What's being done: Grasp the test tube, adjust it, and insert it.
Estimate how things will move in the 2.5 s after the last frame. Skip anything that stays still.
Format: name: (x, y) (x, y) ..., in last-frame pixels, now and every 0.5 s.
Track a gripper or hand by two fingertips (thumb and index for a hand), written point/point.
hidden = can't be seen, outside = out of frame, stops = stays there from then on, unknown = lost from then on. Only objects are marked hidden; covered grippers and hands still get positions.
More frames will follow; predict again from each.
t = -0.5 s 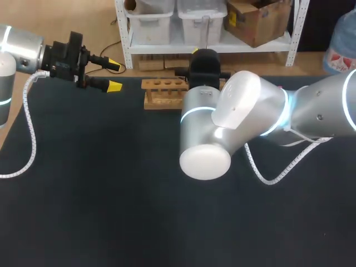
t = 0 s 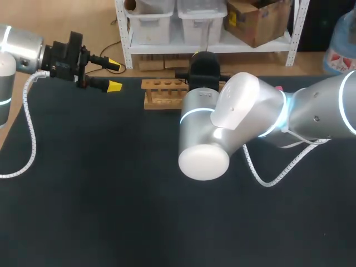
clear test tube: (204, 51) (203, 55) (202, 63) (200, 68) (199, 70) (199, 72)
human hand: outside (289, 6)/(295, 9) (187, 15)/(195, 17) (108, 21)/(118, 22) outside outside
robot's right gripper: (199, 55)/(206, 55) (199, 61)/(206, 62) (199, 68)/(206, 69) (197, 72)/(204, 72) (191, 70)/(206, 72) (180, 68)/(210, 71)

